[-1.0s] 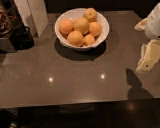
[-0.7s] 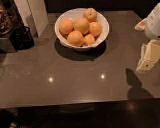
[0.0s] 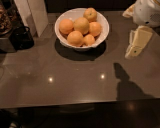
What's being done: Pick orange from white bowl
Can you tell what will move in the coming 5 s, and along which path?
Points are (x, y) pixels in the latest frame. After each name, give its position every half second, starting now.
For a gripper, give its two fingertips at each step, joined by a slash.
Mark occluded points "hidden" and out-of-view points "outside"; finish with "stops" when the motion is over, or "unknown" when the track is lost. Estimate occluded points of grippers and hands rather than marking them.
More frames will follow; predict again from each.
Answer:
robot gripper: (123, 15)/(128, 57) (105, 4)/(112, 42) (98, 0)/(106, 35) (95, 0)/(104, 31) (90, 0)/(101, 24) (88, 0)/(99, 23) (87, 0)/(98, 23) (79, 2)/(92, 28) (71, 5)/(86, 34) (71, 9)/(87, 36) (74, 10)/(91, 36)

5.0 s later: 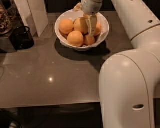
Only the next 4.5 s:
large yellowish orange: (82, 26) (82, 26) (81, 26) (81, 25) (81, 25) (81, 24) (83, 21) (87, 20) (92, 22) (93, 29)
robot gripper: (74, 10)/(91, 36) (72, 11)/(88, 36) (72, 16)/(86, 36) (73, 20)/(84, 35) (73, 20)/(84, 34) (73, 19)/(83, 33) (75, 15)/(84, 31) (79, 12)/(87, 31) (84, 13)/(90, 34) (84, 18)/(90, 42)

